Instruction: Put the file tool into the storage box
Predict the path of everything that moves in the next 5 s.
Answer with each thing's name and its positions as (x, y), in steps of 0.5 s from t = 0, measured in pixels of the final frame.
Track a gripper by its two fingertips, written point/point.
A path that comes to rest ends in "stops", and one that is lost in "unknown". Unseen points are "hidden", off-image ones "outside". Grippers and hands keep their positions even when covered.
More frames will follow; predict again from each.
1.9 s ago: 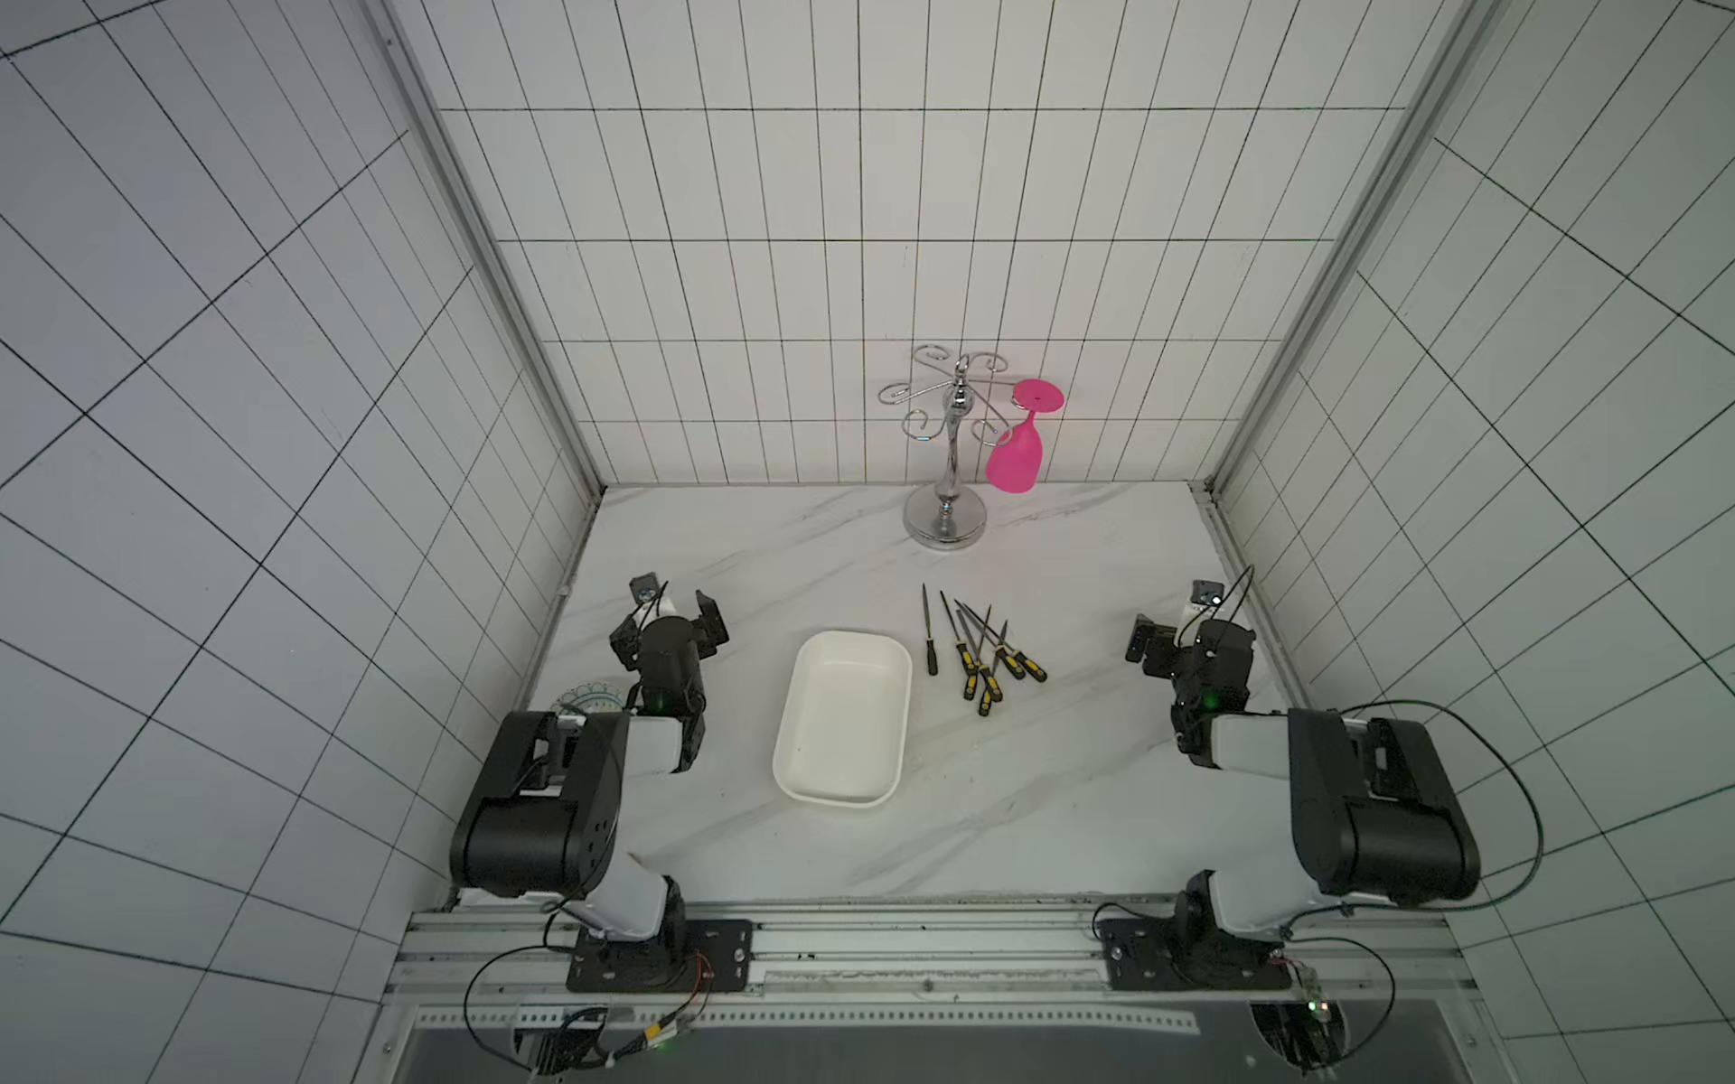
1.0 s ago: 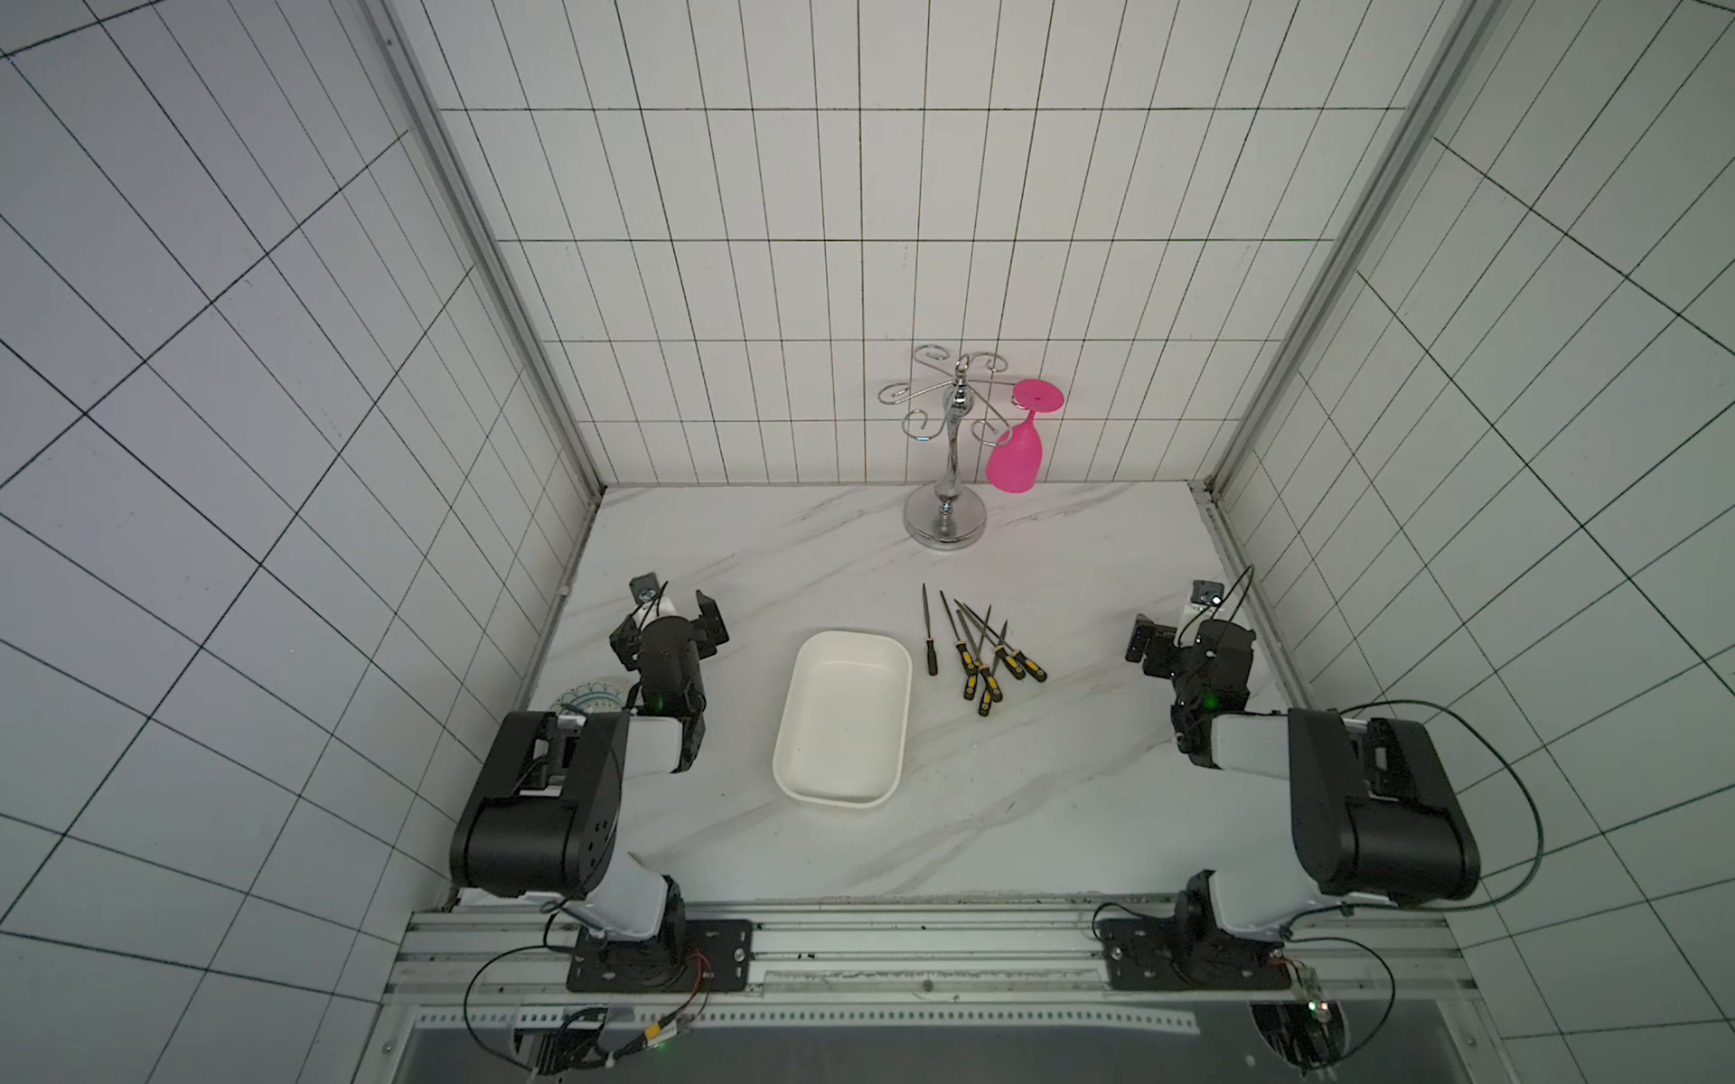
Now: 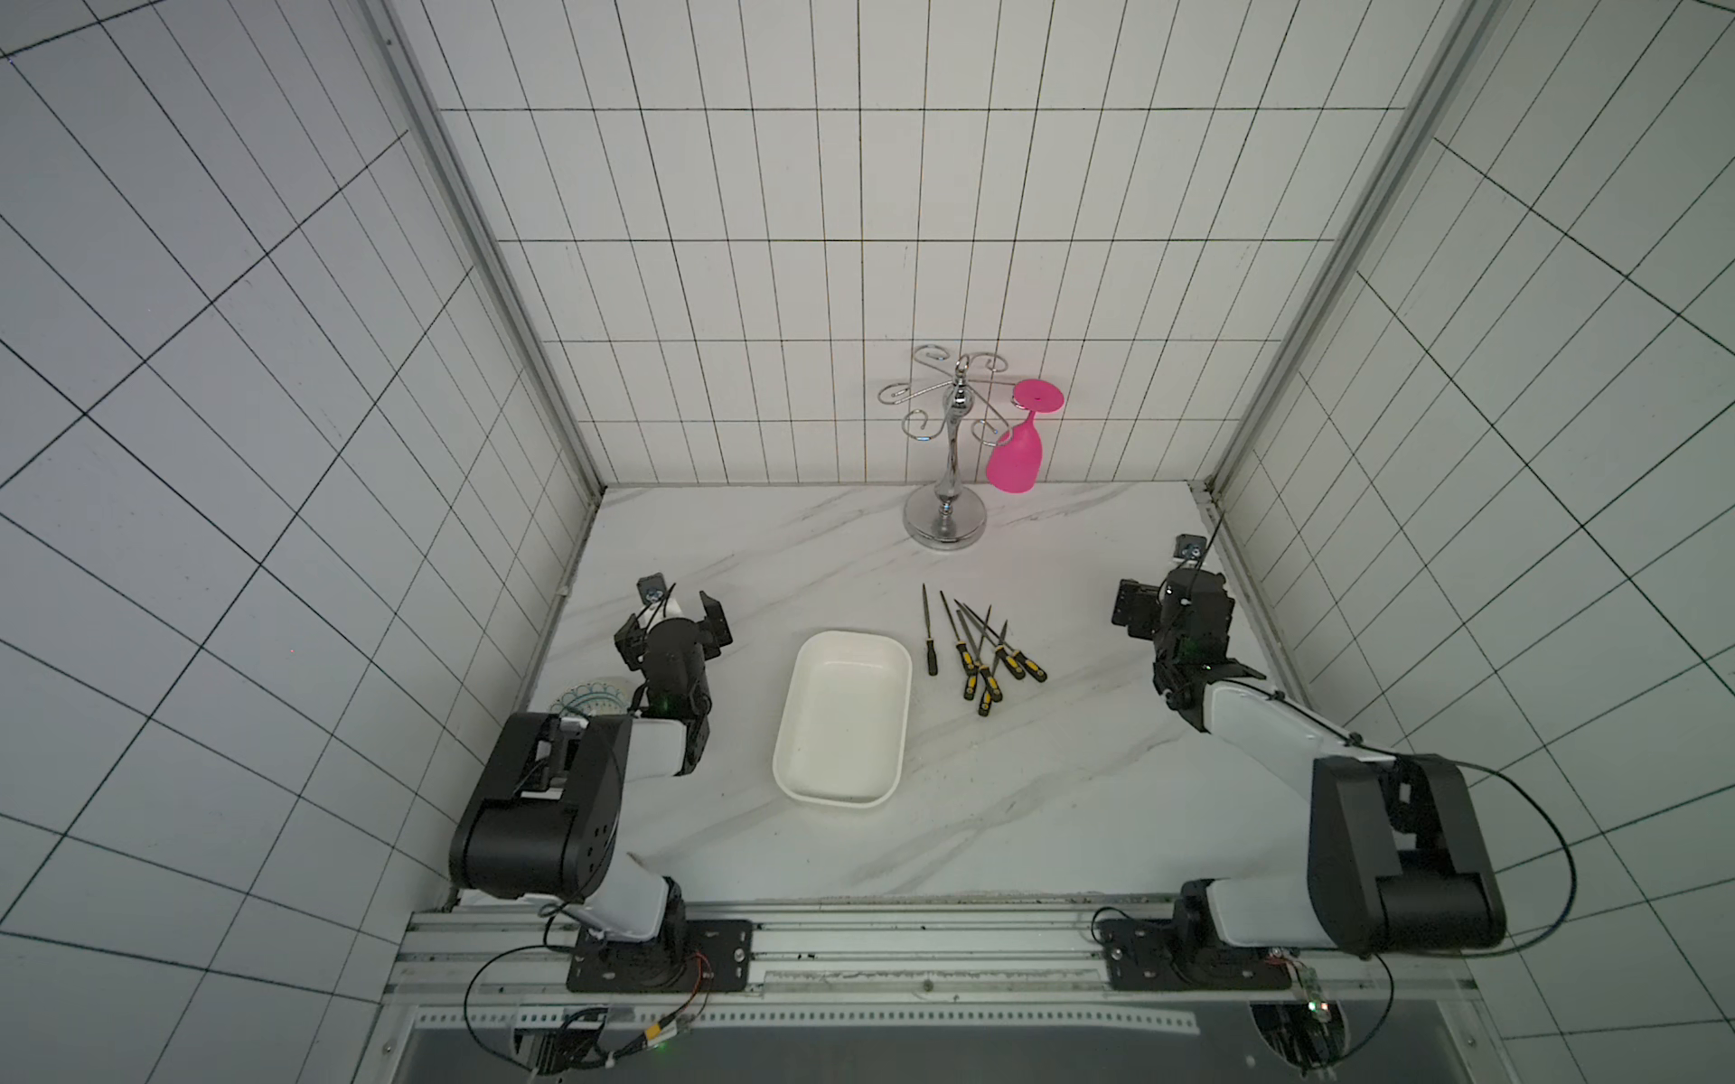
file with black-yellow handle: (981, 661) (981, 661) (981, 661) (981, 661) (975, 661) (973, 654) (953, 649) (902, 651) (899, 636) (866, 691) (859, 741)
robot's left gripper: (637, 618)/(701, 597) (694, 580)/(763, 557) (730, 656)/(797, 637) (722, 666)/(789, 644) (727, 665)/(794, 643) (738, 665)/(805, 645) (804, 650)/(863, 635) (854, 627)/(907, 614) (909, 601)/(910, 601) (870, 647)/(872, 647) (860, 712)/(861, 711)
robot's right gripper: (1130, 583)/(1200, 596) (1065, 611)/(1113, 623) (994, 669)/(1029, 667) (980, 702)/(1000, 697) (980, 692)/(995, 688) (980, 680)/(990, 677) (957, 671)/(966, 668) (920, 690)/(928, 686) (914, 682)/(922, 677) (923, 647)/(958, 631) (944, 640)/(979, 630)

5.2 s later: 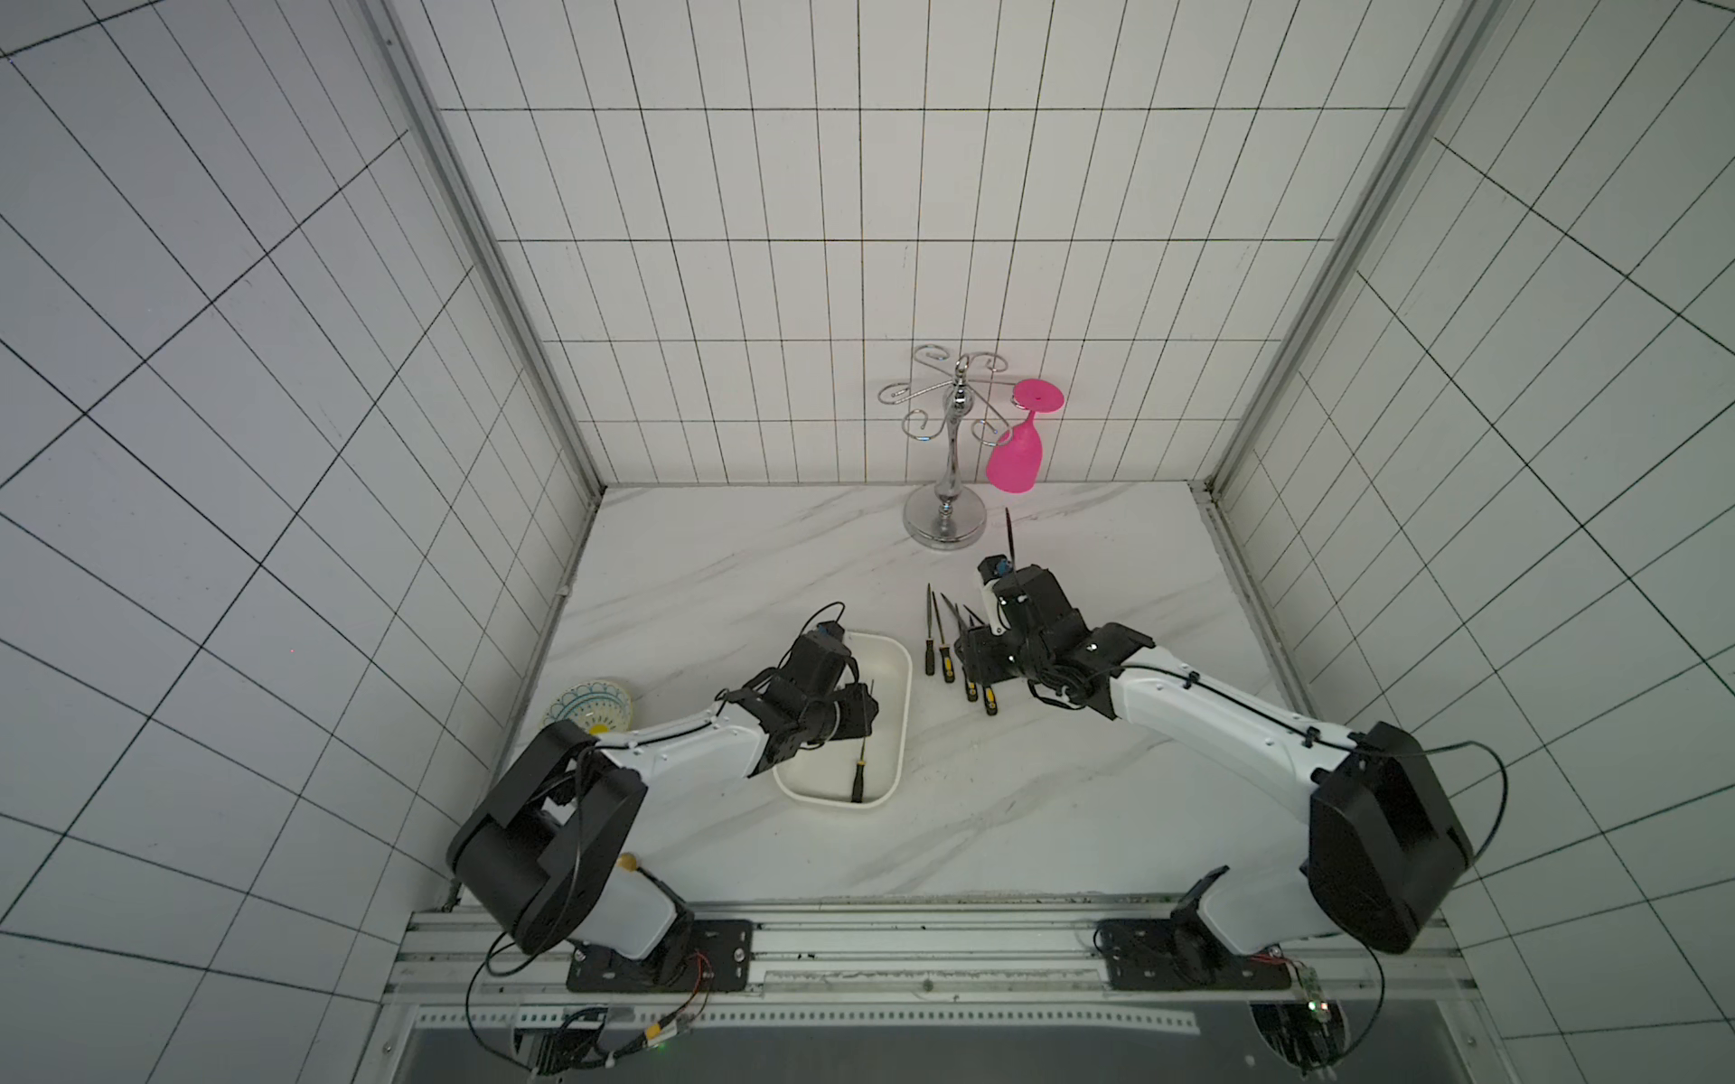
file with black-yellow handle: hidden (1014, 650) (1018, 649) (998, 645) (927, 644) (927, 636) (895, 664) (848, 715) (847, 741) stops
robot's left gripper: (862, 710)/(876, 708) (869, 688)/(890, 685) (861, 678)/(887, 675) (853, 669)/(890, 663) (874, 634)/(907, 624) (907, 621)/(920, 616) (902, 627)/(904, 626) (845, 672)/(848, 672) (852, 705)/(862, 705) stops
robot's right gripper: (959, 646)/(994, 639) (1020, 657)/(1056, 657) (1023, 671)/(1040, 670) (1006, 665)/(1016, 664) (941, 689)/(950, 686) (937, 689)/(946, 685) (935, 683)/(958, 672) (960, 653)/(987, 645) (981, 664)/(1009, 661) (981, 678)/(1007, 674) (984, 667)/(995, 665)

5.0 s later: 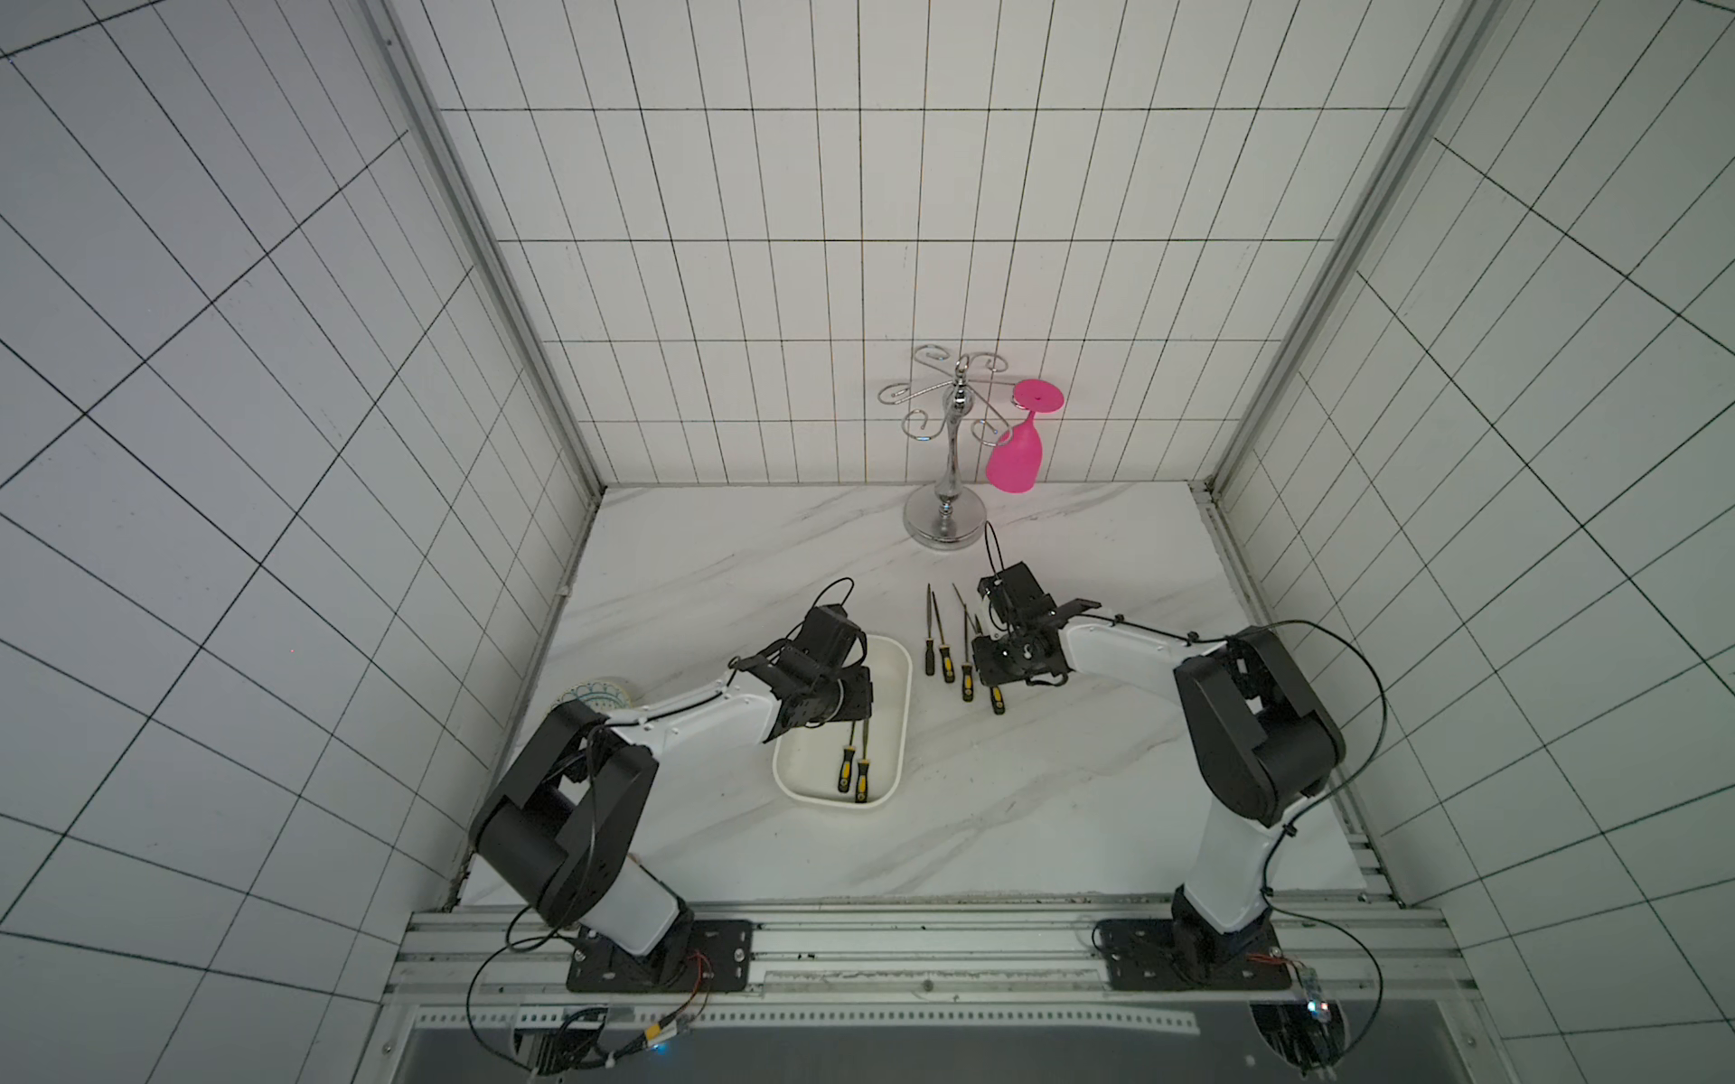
file with black-yellow handle: (979, 640) (973, 612) (924, 629) (922, 639) (920, 648) (924, 645) (903, 669) (862, 715) (870, 728) (879, 740) (884, 748)
robot's left gripper: (855, 697)/(869, 696) (866, 681)/(891, 678) (892, 645)/(924, 636) (878, 633)/(906, 620) (881, 623)/(907, 610) (919, 601)/(920, 600) (900, 622)/(901, 622) (868, 666)/(870, 666) (881, 700)/(895, 699) (880, 693)/(901, 691) (878, 686)/(902, 684)
robot's right gripper: (984, 667)/(995, 665) (977, 649)/(987, 647) (942, 675)/(951, 672) (939, 683)/(948, 679) (937, 689)/(946, 685) (939, 694)/(947, 689) (936, 691)/(959, 680) (936, 687)/(959, 676) (959, 673)/(985, 666) (978, 689)/(1004, 684) (991, 699)/(1005, 696)

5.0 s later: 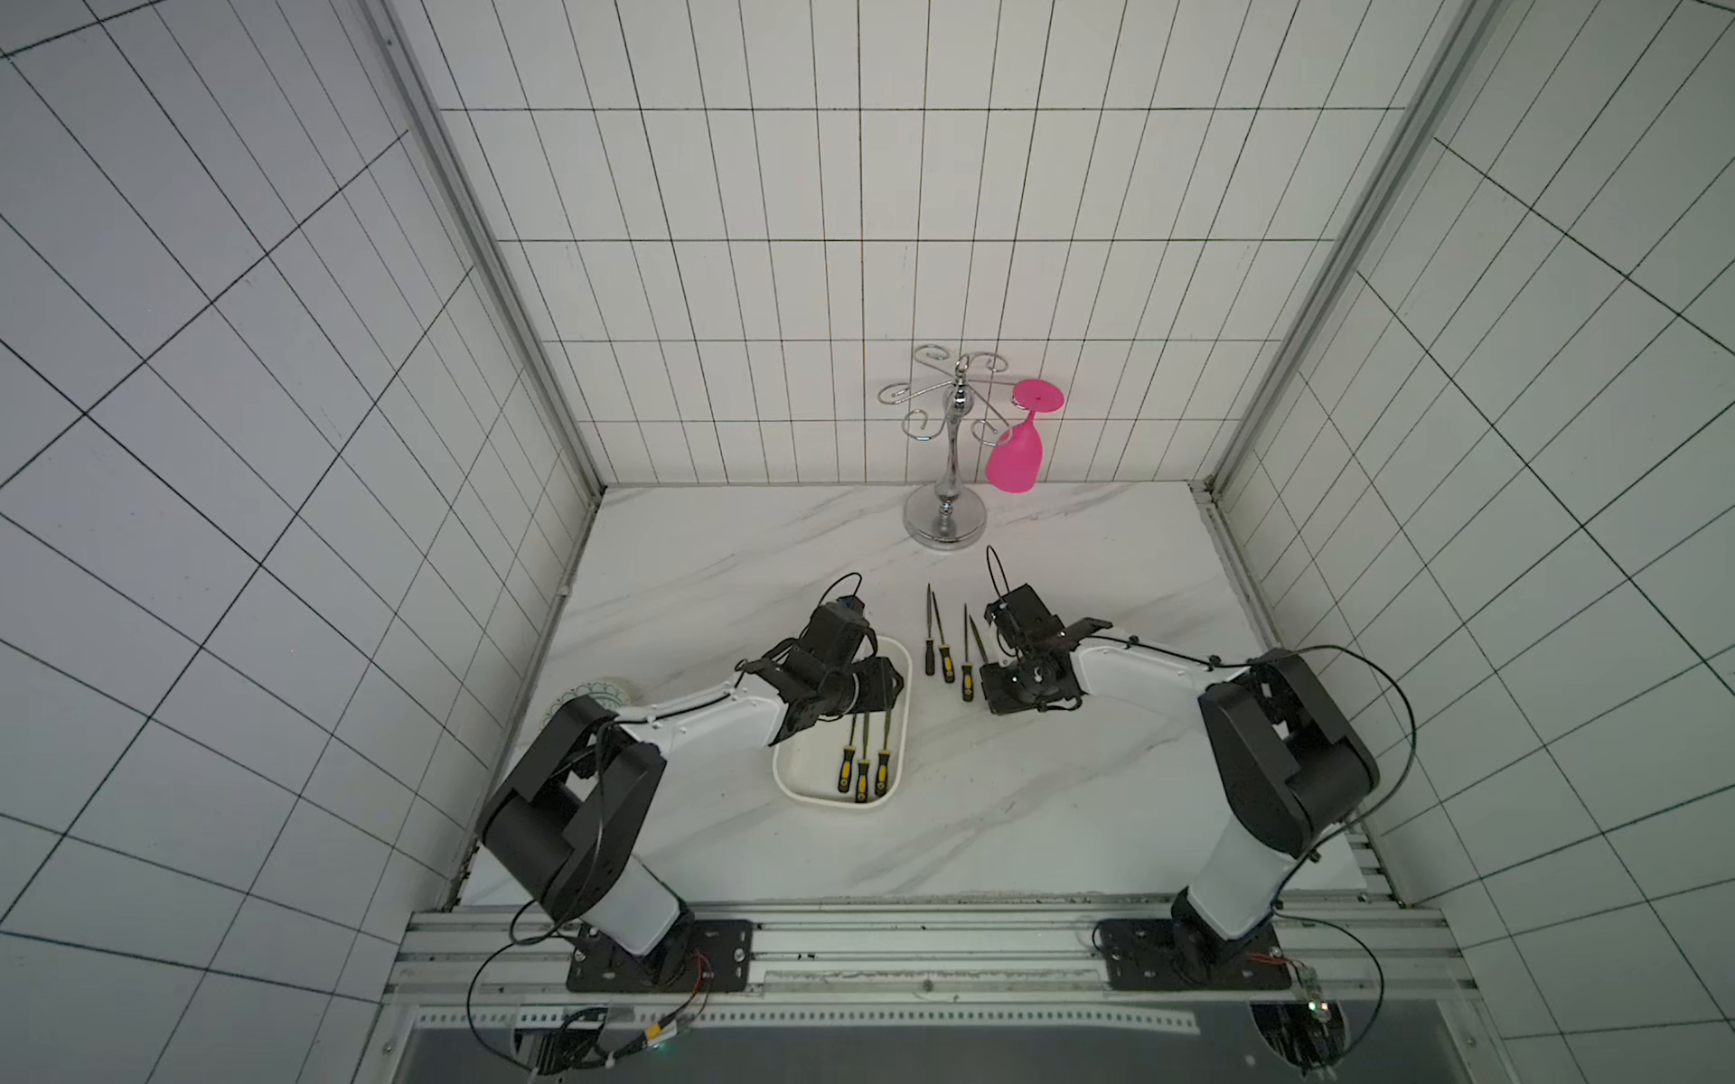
file with black-yellow handle: (987, 675) (966, 669) (933, 659) (927, 645) (883, 677) (815, 735) stops
file with black-yellow handle: (968, 664) (965, 664) (965, 664) hidden (965, 664) (965, 664) (965, 664) (965, 664) (966, 663) (957, 658) (913, 655)
robot's left gripper: (878, 686)/(902, 684) (870, 669)/(907, 664) (880, 653)/(921, 647) (930, 627)/(932, 627) (886, 618)/(887, 618) (808, 695)/(810, 695) (812, 694)/(840, 693) (837, 665)/(864, 662) (841, 661)/(871, 658) (848, 661)/(890, 656) (869, 638)/(909, 632)
robot's right gripper: (991, 699)/(1005, 696) (985, 699)/(995, 697) (933, 709)/(941, 705) (941, 704)/(949, 699) (955, 681)/(974, 671) (961, 677)/(980, 669) (965, 688)/(987, 681) (972, 702)/(994, 696) (974, 688)/(990, 685) (971, 684)/(980, 682) (929, 690)/(936, 686)

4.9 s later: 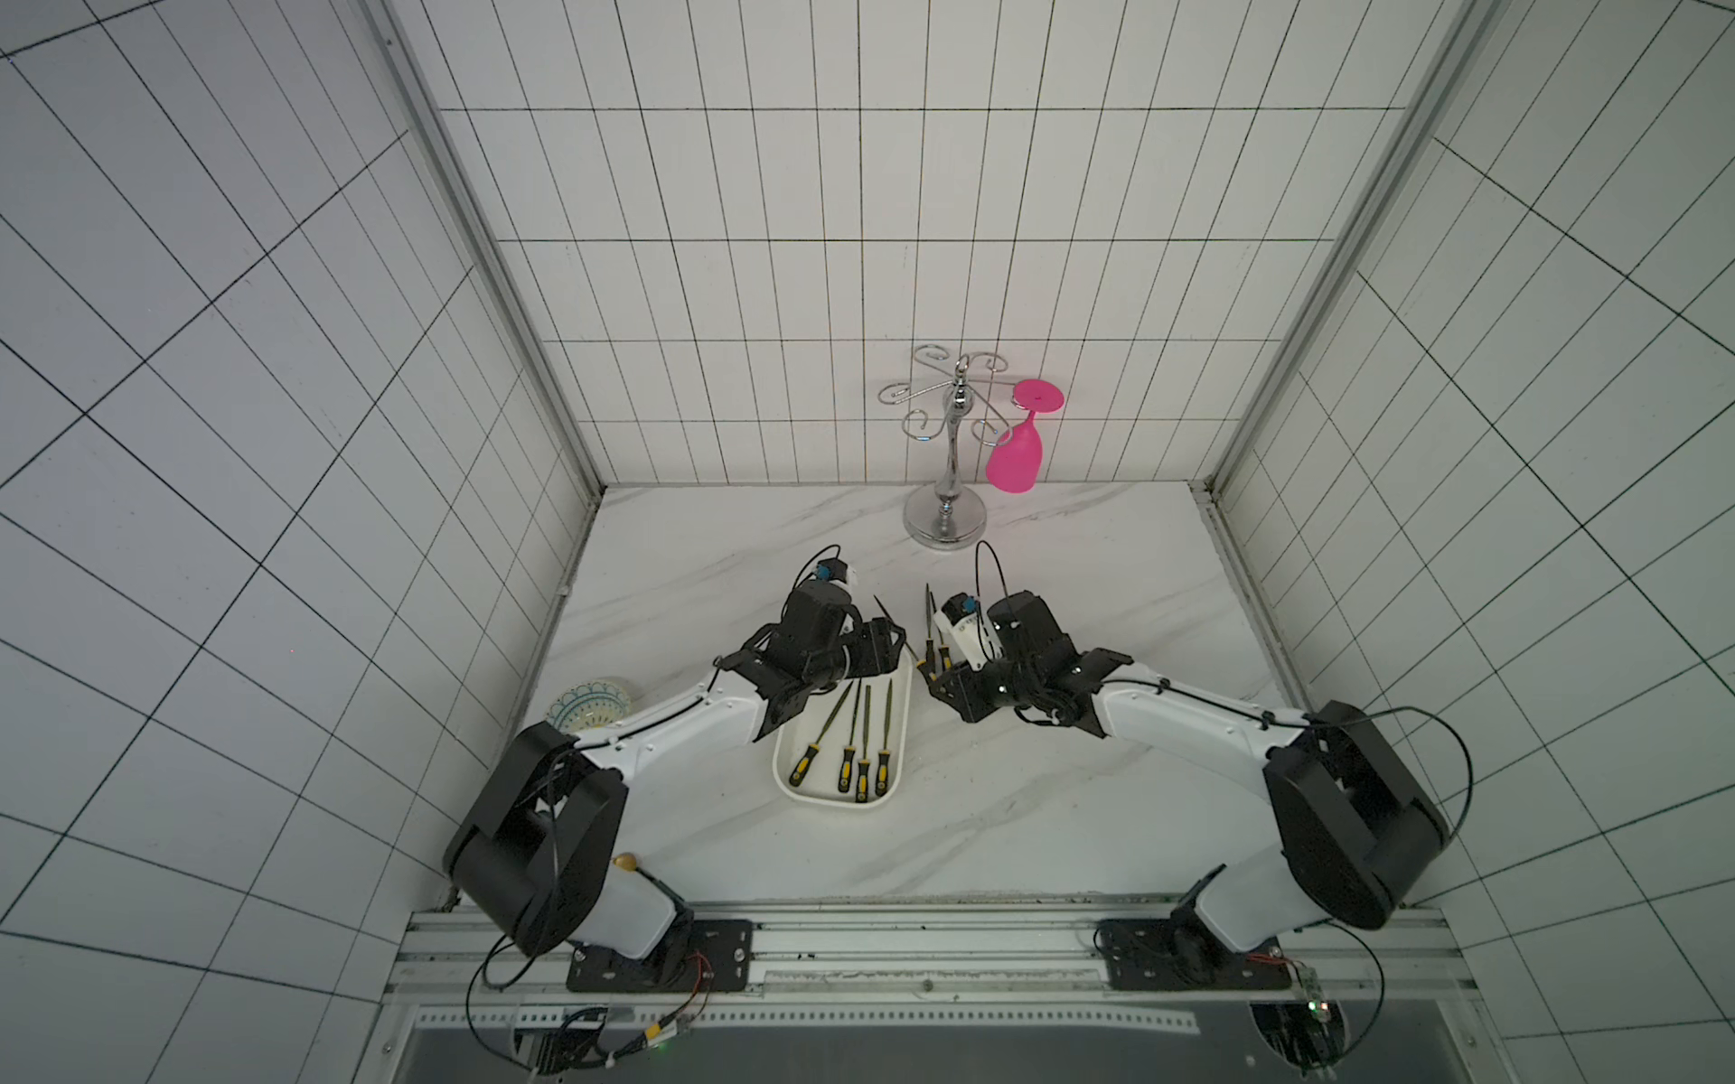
file with black-yellow handle: (914, 656) (911, 653) (901, 665) (866, 692) (869, 722) stops
robot's left gripper: (864, 640)/(904, 635) (888, 630)/(918, 624) (920, 616)/(922, 615) (862, 651)/(864, 651) (876, 684)/(881, 685) (866, 684)/(895, 686) (866, 684)/(896, 685) (864, 682)/(894, 683) (864, 663)/(899, 664) (866, 640)/(908, 638) (876, 628)/(917, 625)
robot's right gripper: (931, 689)/(938, 686) (928, 684)/(935, 679) (925, 687)/(941, 675) (928, 683)/(948, 670) (937, 692)/(959, 680) (960, 679)/(985, 672) (945, 662)/(970, 655) (944, 667)/(967, 661) (956, 667)/(966, 663) (959, 658)/(966, 655) (923, 654)/(930, 651)

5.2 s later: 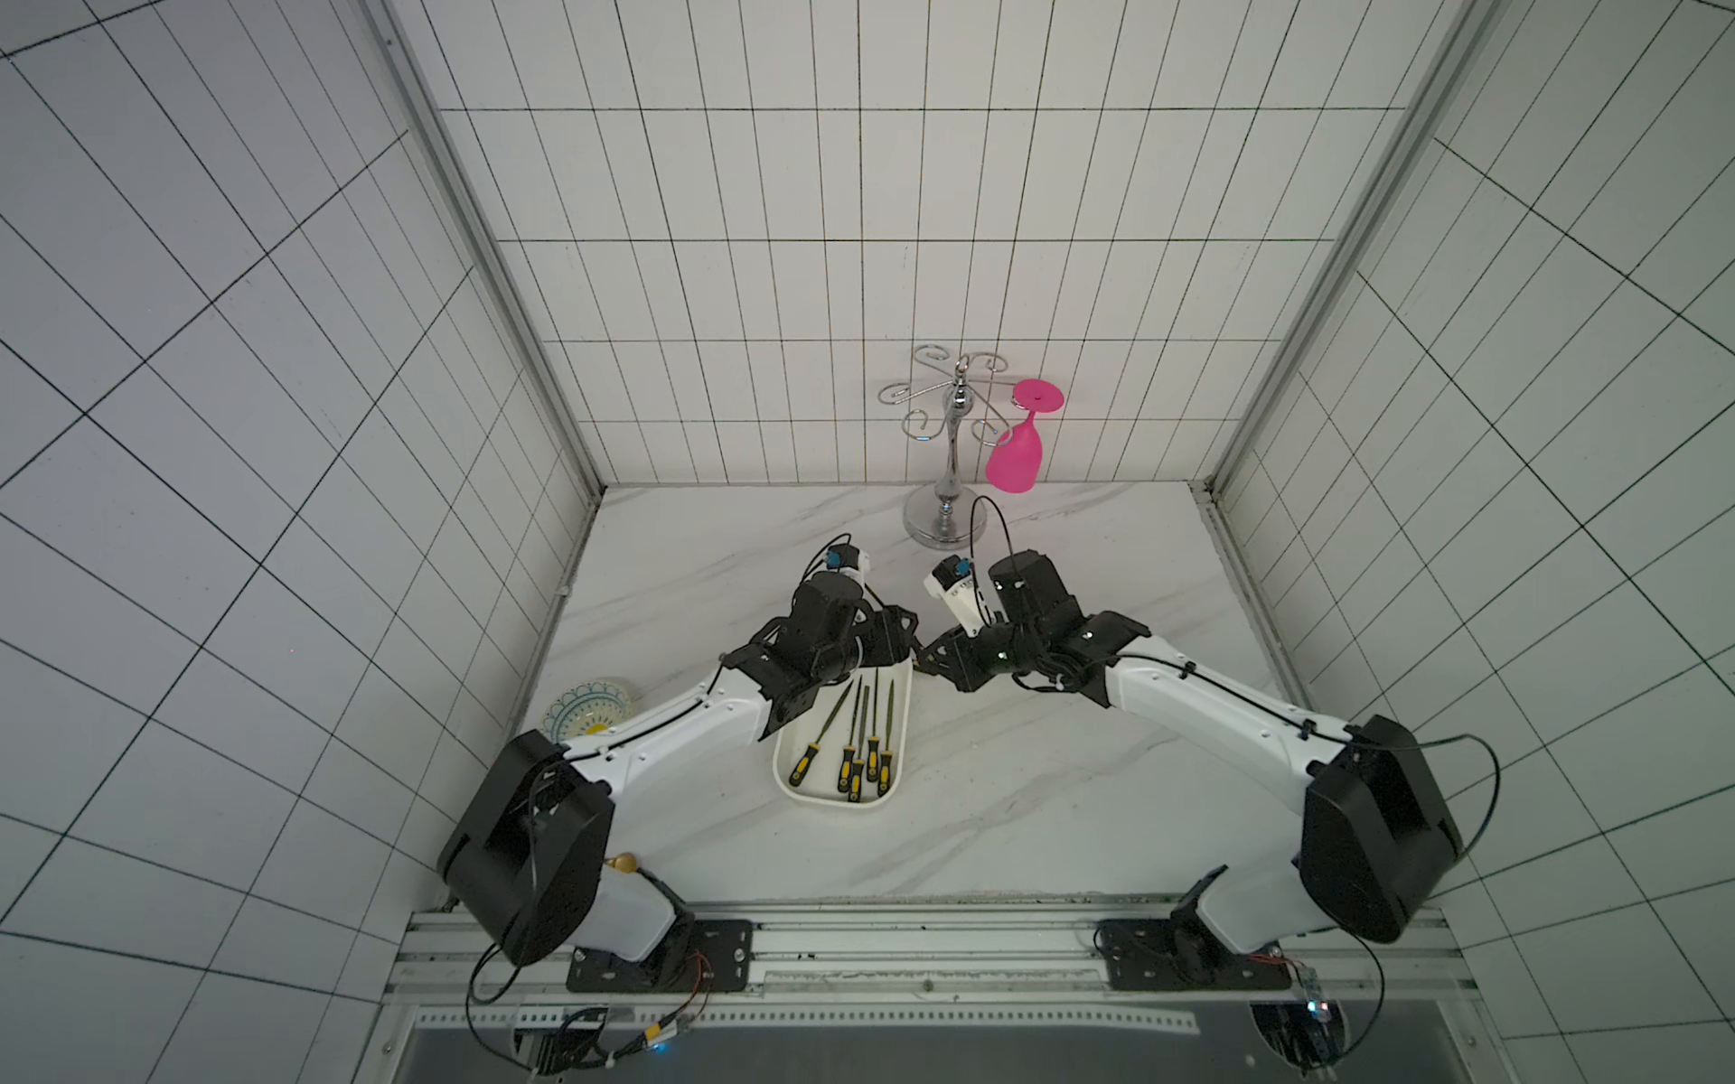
file with mostly black handle: (903, 661) (903, 661) (903, 661) (903, 661) (903, 661) (903, 658) (895, 643) (911, 622) (952, 605) (930, 632) (919, 656)
file with black-yellow handle: (903, 634) (897, 632) (854, 676) (826, 715) (834, 726) stops
robot's left gripper: (879, 623)/(915, 619) (914, 602)/(916, 601) (856, 655)/(859, 654) (812, 700)/(843, 698) (812, 698)/(844, 697) (811, 697)/(844, 695) (808, 697)/(840, 695) (804, 695)/(837, 693) (824, 654)/(870, 648) (872, 628)/(913, 619) (886, 624)/(912, 617)
robot's right gripper: (918, 659)/(925, 655) (915, 663)/(922, 658) (914, 663)/(935, 649) (920, 667)/(944, 653) (935, 680)/(966, 668) (917, 663)/(946, 652) (901, 654)/(924, 644) (910, 658)/(918, 655) (966, 642)/(974, 639) (943, 668)/(951, 665) (936, 682)/(943, 677)

